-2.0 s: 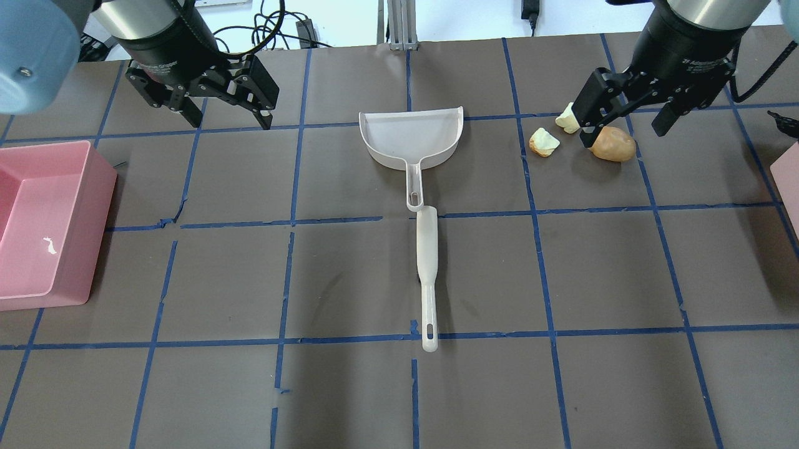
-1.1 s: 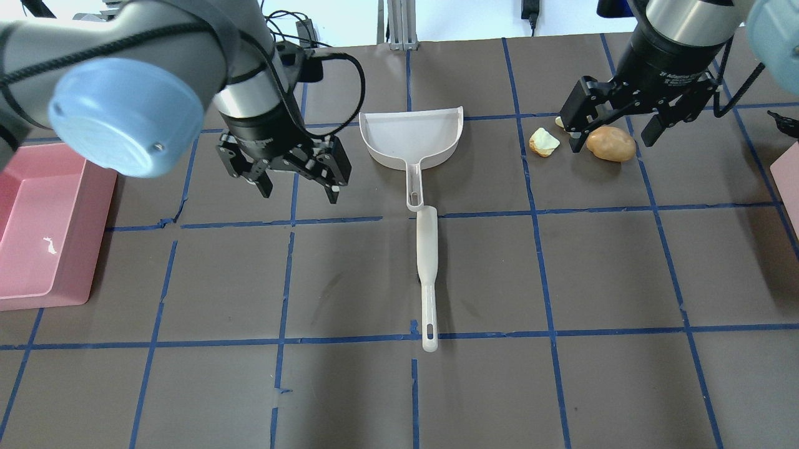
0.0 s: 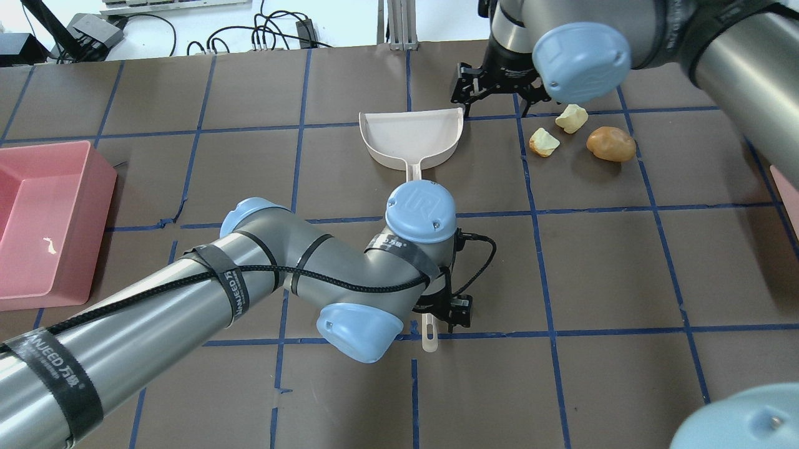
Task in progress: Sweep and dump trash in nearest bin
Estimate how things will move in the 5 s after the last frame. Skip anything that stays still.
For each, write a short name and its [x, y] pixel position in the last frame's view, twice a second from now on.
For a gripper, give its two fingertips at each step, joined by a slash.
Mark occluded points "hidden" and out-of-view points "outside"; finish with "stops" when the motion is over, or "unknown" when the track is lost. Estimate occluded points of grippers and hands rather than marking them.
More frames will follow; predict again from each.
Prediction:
white hand brush: [427, 272] [427, 272] [427, 272] [427, 273] [428, 277] [426, 285] [396, 283] [363, 265] [324, 236] [270, 163] [263, 120]
white dustpan: [412, 142] [412, 142] [412, 142] [412, 142] [412, 142] [412, 142] [411, 143] [409, 144] [407, 141] [418, 123] [489, 103]
robot's left gripper: [399, 314]/[448, 326] [406, 319]/[451, 331] [410, 324]/[440, 331] [418, 327]/[432, 331] [419, 327]/[430, 330] [401, 345]/[413, 348] [376, 374]/[389, 376] [350, 361]/[363, 361] [314, 303]/[327, 304] [252, 233]/[267, 233] [245, 188]/[259, 187]
robot's right gripper: [469, 114]/[521, 113] [419, 131]/[466, 133] [407, 147]/[453, 148] [408, 162]/[453, 161] [396, 177]/[441, 174] [398, 191]/[442, 187] [400, 191]/[439, 187] [403, 190]/[431, 188] [405, 189]/[422, 187] [418, 166]/[434, 165] [504, 143]/[523, 140]

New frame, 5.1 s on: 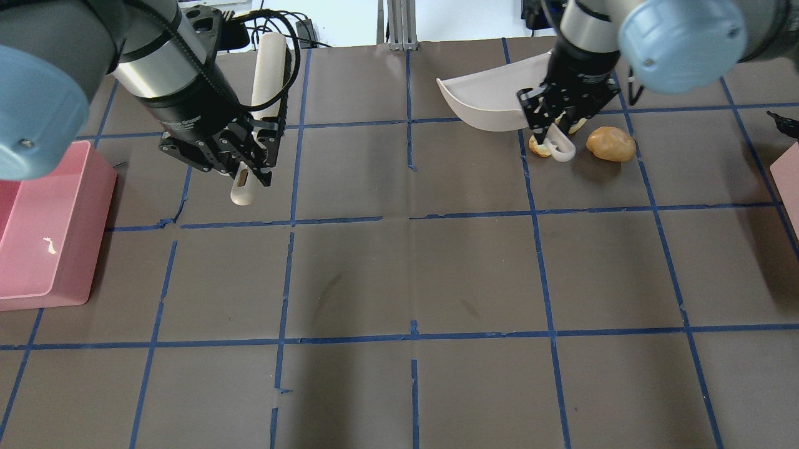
white hand brush: [261, 110] [336, 101] [419, 94] [487, 91] [515, 104] [532, 120] [540, 131] [547, 141] [576, 153] [606, 165] [632, 170]
white dustpan: [506, 99] [590, 108] [664, 124] [716, 138] [717, 149] [713, 156] [707, 163] [700, 170] stops
pale bread chunk: [571, 118] [571, 118] [571, 118] [571, 118] [571, 118] [571, 118] hidden hidden hidden [608, 118] [609, 119]
robot's left gripper: [252, 182]/[266, 181] [338, 152]/[351, 153] [423, 151]/[434, 155] [454, 146]/[464, 150] [481, 154]/[490, 159] [495, 166]/[504, 170] [505, 173]/[515, 175] [514, 193]/[524, 195] [533, 197]/[543, 200] [566, 211]/[576, 215] [604, 222]/[614, 227]
robot's right gripper: [538, 140]/[557, 137] [699, 139]/[716, 132] outside outside outside outside outside outside [797, 200]/outside stops

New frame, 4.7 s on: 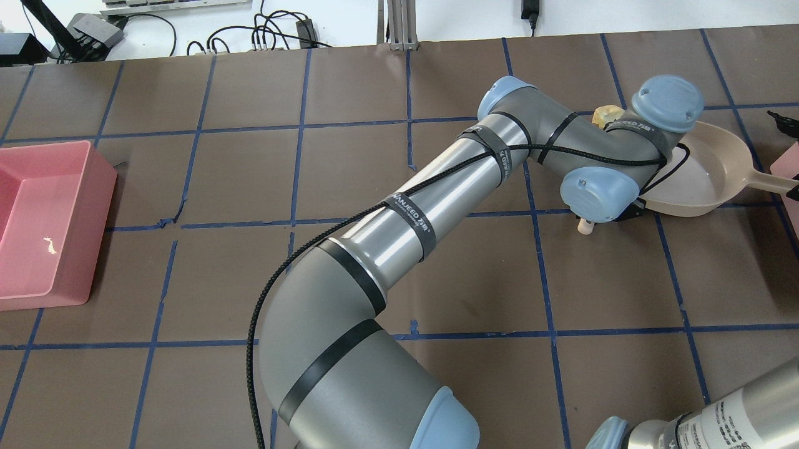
white hand brush: [618, 170] [642, 170] [638, 148] [586, 110] [560, 114] [572, 126] [596, 143] [630, 167] [657, 182] [665, 187] [655, 187]
white dustpan: [699, 170] [698, 170] [695, 169] [691, 167] [686, 164] [679, 159] [675, 158] [673, 158] [677, 156] [684, 148] [686, 138]
pale bread chunk: hidden hidden hidden [658, 182] [653, 179] [647, 175] [642, 173] [640, 175] hidden hidden hidden
pale bread chunk: [608, 118] [610, 119] [611, 120] hidden [609, 120] [611, 120] [614, 121] hidden hidden [660, 132] [659, 125]
robot's left gripper: [581, 215]/[591, 219] [615, 226]/[625, 231] [617, 201]/[628, 206] [548, 150]/[559, 154] [514, 157]/[523, 161] [528, 166]/[537, 171] [545, 177]/[553, 183] [583, 205]/[591, 211] [615, 225]/[624, 232] [617, 228]/[626, 235] [577, 230]/[587, 238]
robot's right gripper: [794, 197]/[798, 186] [792, 196]/[795, 185] [789, 196]/[793, 185] [788, 195]/[791, 184] [782, 191]/[786, 179] [774, 186]/[778, 174] [767, 184]/[770, 173] [765, 183]/[768, 172] [764, 182]/[767, 171] [759, 177]/[763, 166] [764, 160]/[769, 148]

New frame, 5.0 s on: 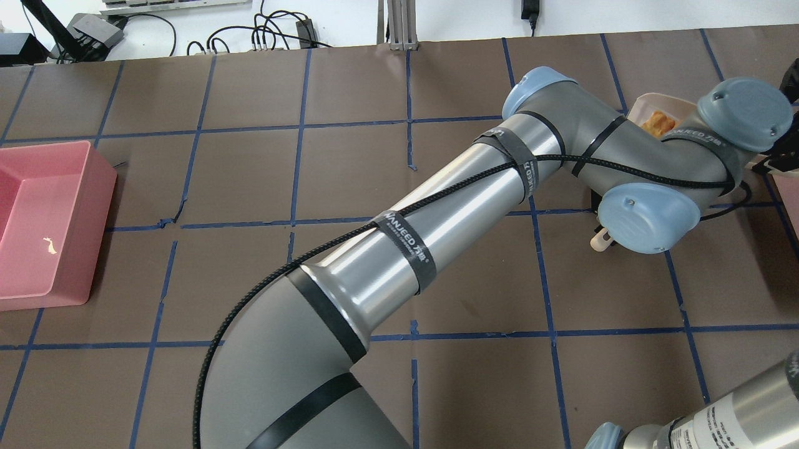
white hand brush: [659, 187] [546, 183] [469, 218] [415, 247] [412, 258] [413, 260] [414, 262] [415, 265] stops
white dustpan: [685, 140] [707, 113] [757, 116] [791, 118] hidden hidden hidden hidden hidden hidden hidden
pale bread chunk: hidden [685, 132] [746, 128] [789, 126] hidden hidden hidden hidden hidden hidden hidden
pale bread chunk: [658, 126] [685, 96] hidden hidden hidden hidden hidden hidden hidden hidden hidden
robot's left gripper: [580, 230]/[589, 238] [480, 234]/[491, 240] [402, 280]/[414, 282] [406, 310]/[418, 311] [402, 312]/[414, 311] [405, 312]/[416, 311] [406, 315]/[417, 314] [408, 318]/[421, 317] [405, 317]/[422, 317] [398, 313]/[428, 312] [381, 279]/[431, 278]
robot's right gripper: [764, 161]/[768, 149] outside outside outside outside outside outside outside outside outside outside

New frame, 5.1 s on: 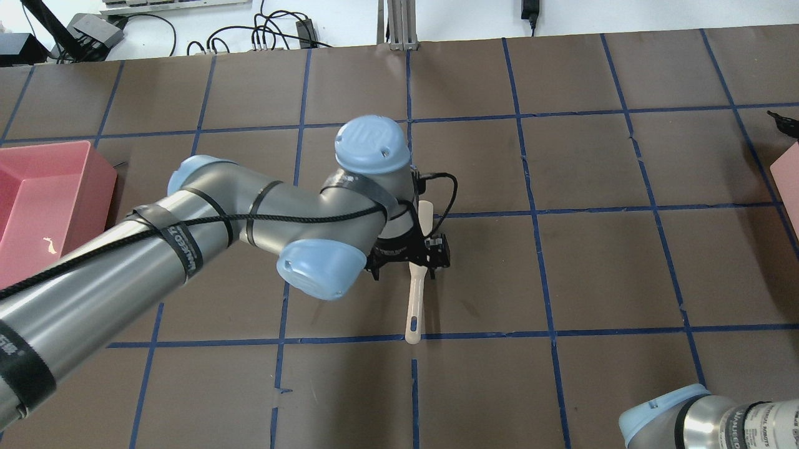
white dustpan: hidden hidden hidden hidden [724, 99] [630, 104] [531, 109] [433, 115] [420, 125] [408, 135] [407, 137]
robot's left gripper: [373, 260]/[424, 258] [291, 177]/[346, 176] [231, 133]/[288, 132] [230, 131]/[287, 130] [226, 129]/[283, 128] [226, 130]/[283, 129] [223, 128]/[279, 127] stops
robot's right gripper: outside outside outside outside outside [615, 119]/[634, 120] [489, 130]/[507, 131] [429, 151]/[445, 152] [419, 162]/[435, 162] [412, 168]/[428, 168] [407, 165]/[431, 165]

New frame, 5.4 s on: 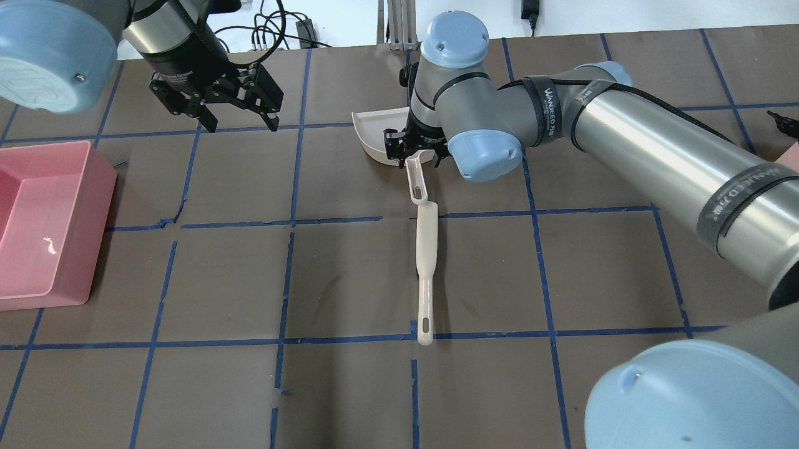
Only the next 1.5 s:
robot's right gripper: [405, 161]/[438, 160] [451, 126]/[496, 127] [549, 99]/[604, 102] [568, 107]/[636, 112]

